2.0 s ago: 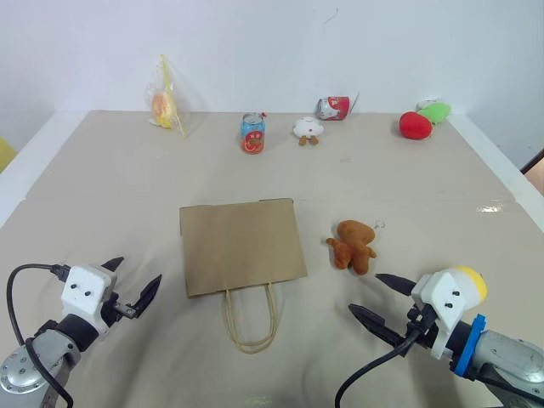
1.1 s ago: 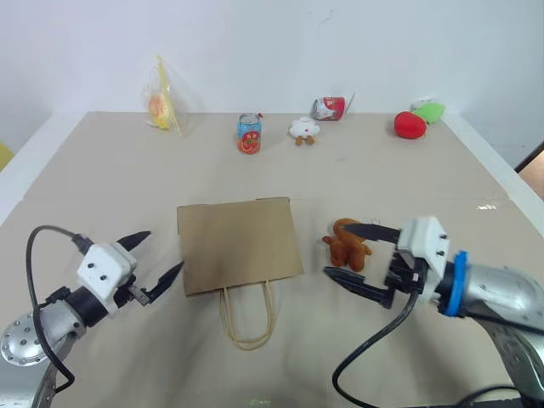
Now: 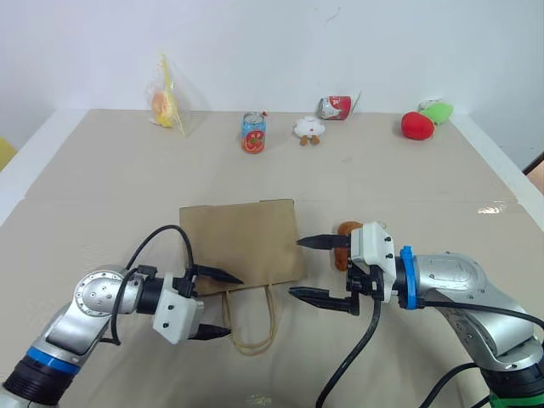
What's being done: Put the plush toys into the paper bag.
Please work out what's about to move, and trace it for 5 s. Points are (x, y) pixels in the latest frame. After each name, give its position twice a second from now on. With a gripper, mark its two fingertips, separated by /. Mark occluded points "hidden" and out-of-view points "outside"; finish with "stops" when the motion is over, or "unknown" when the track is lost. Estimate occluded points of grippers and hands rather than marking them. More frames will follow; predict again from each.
brown paper bag: (242, 248) (242, 248) (241, 242) (246, 225) (245, 215) (247, 215) (246, 212) (247, 210) (250, 207) (252, 203) (256, 201)
left gripper: (244, 283)/(232, 331) (255, 288)/(239, 337) (252, 291)/(249, 297) (258, 244)/(258, 248) (258, 216)/(258, 220) (263, 204)/(263, 208) (258, 178)/(260, 182) (252, 151)/(254, 156) (257, 134)/(259, 139) (261, 117)/(264, 122) (269, 121)/(272, 125)
right gripper: (296, 242)/(288, 291) (286, 246)/(281, 298) (290, 247)/(285, 298) (293, 252)/(291, 271) (286, 251)/(285, 256) (256, 237)/(255, 241) (247, 229)/(245, 233) (247, 232)/(245, 236) (251, 232)/(249, 236) stops

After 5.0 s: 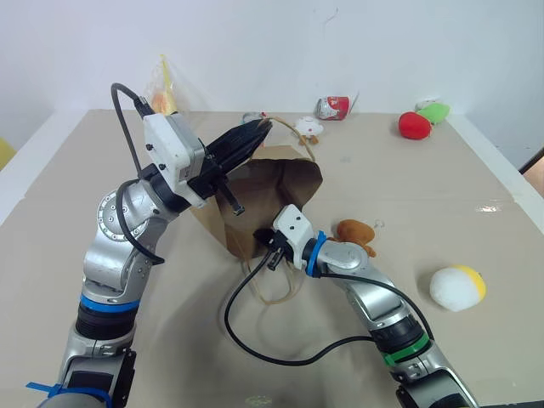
brown paper bag: (256, 201) (251, 208) (252, 195) (253, 196) (254, 198) (253, 195) (252, 192) (253, 192) (255, 193) (253, 190) (256, 194)
brown plush toy: (352, 245) (352, 245) (352, 245) (352, 245) (348, 244) (311, 234) (273, 225) (250, 213) (244, 209) (244, 205) (245, 210)
left gripper: (269, 121)/(272, 125) (248, 145)/(251, 149) (250, 161)/(252, 164) (255, 156)/(257, 160) (254, 160)/(257, 163) (252, 159)/(254, 162) (250, 158)/(252, 162) (251, 159)/(254, 163) (258, 160)/(260, 163) (252, 157)/(255, 161) (258, 155)/(260, 158)
right gripper: (255, 231)/(253, 235) (258, 229)/(257, 233) (294, 210)/(292, 215) (375, 222)/(350, 245) (361, 229)/(343, 247) (321, 223)/(310, 235) (280, 216)/(277, 223) (256, 207)/(255, 213) (248, 201)/(246, 207) (240, 191)/(237, 201) (246, 184)/(235, 208)

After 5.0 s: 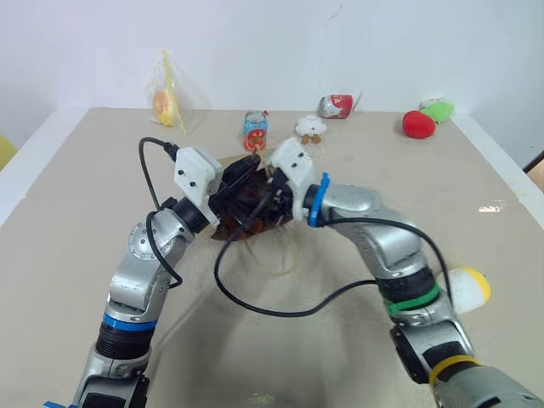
white and yellow plush toy: (457, 287) (457, 287) (457, 287) (456, 287) (412, 232) (309, 223) (266, 208) (258, 190) (260, 196) (266, 207) (268, 207)
left gripper: (258, 155)/(260, 158) (258, 153)/(260, 156) (263, 163)/(265, 166) (265, 167)/(267, 171) (266, 162)/(268, 166) (264, 159)/(267, 162) (264, 158)/(267, 161) (264, 157)/(266, 161) (266, 157)/(269, 161) (264, 156)/(267, 159) (259, 151)/(261, 155)
right gripper: (246, 184)/(235, 208) (311, 193)/(297, 224) (442, 248)/(416, 273) (470, 269)/(442, 292) (420, 222)/(402, 234) (314, 212)/(303, 223) (271, 200)/(260, 207) (262, 178)/(253, 186) (264, 176)/(244, 199) (292, 188)/(272, 217) (306, 231)/(292, 252)

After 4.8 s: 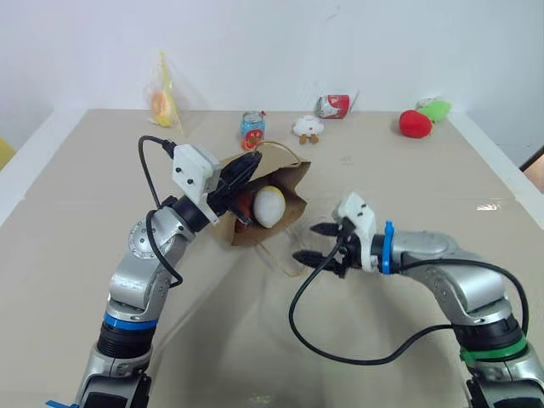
brown paper bag: (259, 194) (259, 195) (259, 197) (260, 202) (260, 207) stops
brown plush toy: (246, 207) (245, 208) (245, 210) (252, 217) (256, 224) hidden hidden hidden hidden hidden hidden
white and yellow plush toy: (269, 207) (266, 207) (266, 206) (269, 200) (271, 196) (270, 198) (267, 197) (268, 197) (269, 196) hidden hidden
left gripper: (259, 151)/(262, 155) (259, 151)/(261, 155) (258, 150)/(259, 153) (254, 141)/(256, 145) (250, 138)/(257, 145) (237, 142)/(262, 164) (222, 157)/(249, 188) (211, 174)/(238, 209) (205, 183)/(232, 220) (211, 188)/(240, 220) (220, 191)/(242, 212)
right gripper: (309, 228)/(292, 255) (300, 235)/(291, 248) (295, 232)/(292, 238) (307, 204)/(302, 210) (316, 180)/(308, 191) (331, 150)/(312, 175) (345, 172)/(336, 187) (310, 204)/(309, 208) (254, 209)/(254, 213) (246, 206)/(245, 210) (246, 204)/(245, 208)

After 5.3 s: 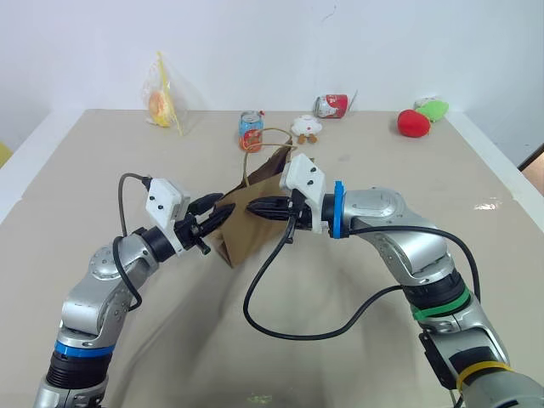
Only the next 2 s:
brown paper bag: (258, 208) (258, 207) (274, 228) (284, 255) (286, 265)
left gripper: (224, 194)/(235, 204) (228, 199)/(230, 202) (233, 206)/(235, 217) (234, 216)/(237, 235) (231, 206)/(235, 241)
right gripper: (247, 204)/(246, 208) (289, 173)/(282, 191) (334, 154)/(330, 188) (354, 158)/(352, 197) (363, 161)/(361, 201)

